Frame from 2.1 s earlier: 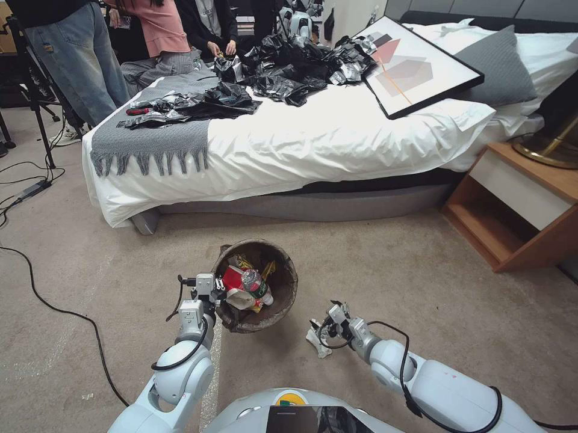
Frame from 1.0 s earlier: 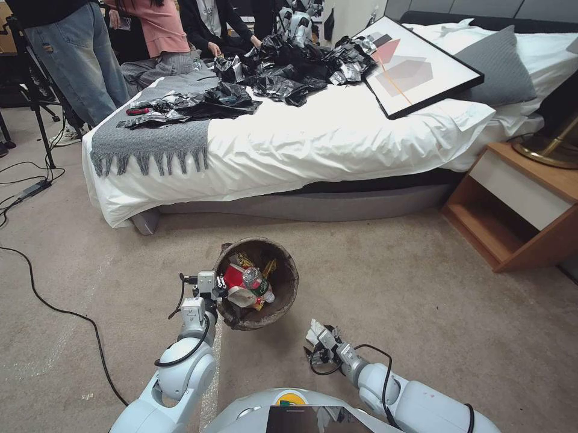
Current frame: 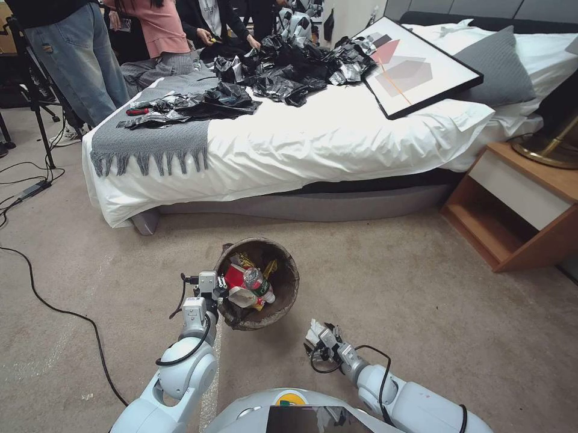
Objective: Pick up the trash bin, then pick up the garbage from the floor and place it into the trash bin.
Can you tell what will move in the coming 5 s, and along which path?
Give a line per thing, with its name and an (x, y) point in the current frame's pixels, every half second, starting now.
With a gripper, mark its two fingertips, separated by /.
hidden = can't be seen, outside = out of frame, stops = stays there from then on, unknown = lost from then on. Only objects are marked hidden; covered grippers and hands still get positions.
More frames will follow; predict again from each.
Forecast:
crumpled white tissue: (319, 339) (319, 339) (319, 339) (318, 340) (316, 341) (317, 303) (320, 257) (322, 210) (289, 215) (276, 236) (270, 258)
robot's right gripper: (328, 328)/(308, 349) (329, 332)/(310, 351) (328, 338)/(311, 355) (319, 335)/(307, 347) (311, 337)/(310, 338) (309, 332)/(309, 332) (315, 259)/(315, 259) (327, 195)/(326, 195) (291, 203)/(291, 203) (272, 241)/(272, 241) (271, 245)/(271, 245)

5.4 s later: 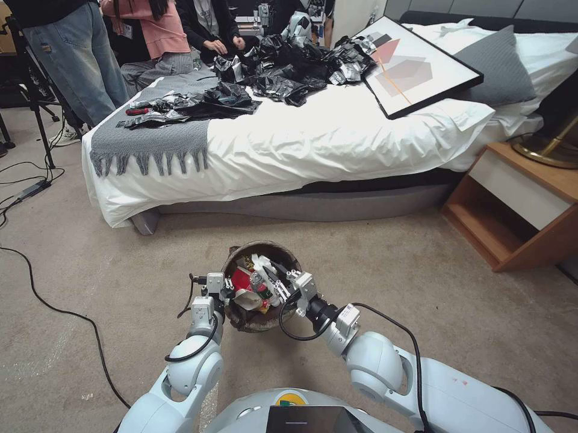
crumpled white tissue: (266, 275) (280, 305) stops
robot's right gripper: (269, 264)/(264, 269) (279, 256)/(257, 274) (306, 211)/(272, 228) (373, 214)/(337, 217) (378, 233)/(343, 236) (377, 238)/(342, 240) (379, 234)/(344, 236) (377, 233)/(342, 234) (376, 235)/(341, 235) stops

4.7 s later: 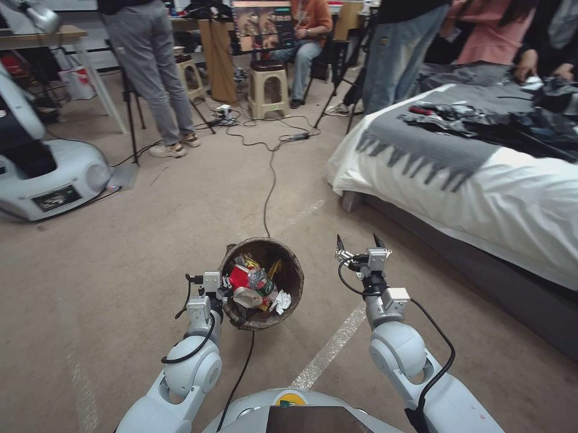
brown lined trash bin: (262, 284) (262, 283) (261, 283) (260, 282) (264, 279) (279, 282) (281, 284) (279, 286) (279, 286) (280, 285) (286, 282)
crumpled white tissue: (280, 302) (280, 302) (279, 301) (278, 301) (283, 299) (299, 300) (301, 298) (299, 295) (299, 292) (300, 290) (311, 272)
robot's left gripper: (227, 265)/(227, 265) (226, 264)/(227, 264) (226, 264)/(226, 264) (225, 263)/(225, 263) (227, 259)/(227, 259) (247, 265)/(247, 265) (255, 271)/(255, 271) (254, 277)/(254, 277) (251, 278)/(251, 278) (248, 275)/(262, 272) (241, 256)/(269, 250)

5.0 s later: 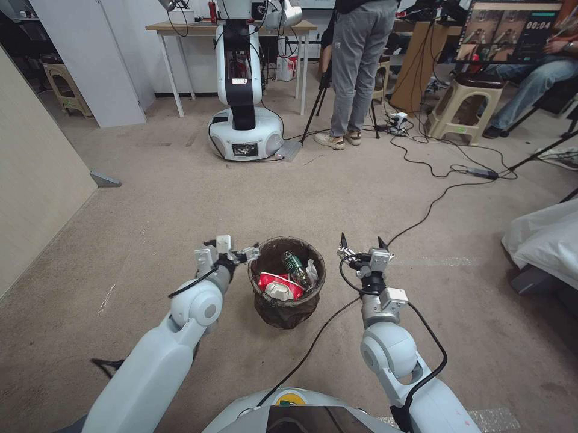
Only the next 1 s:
robot's left gripper: (241, 256)/(269, 250) (195, 233)/(231, 233) (183, 250)/(222, 250)
robot's right gripper: (375, 237)/(341, 233) (398, 234)/(362, 228) (419, 242)/(379, 235)

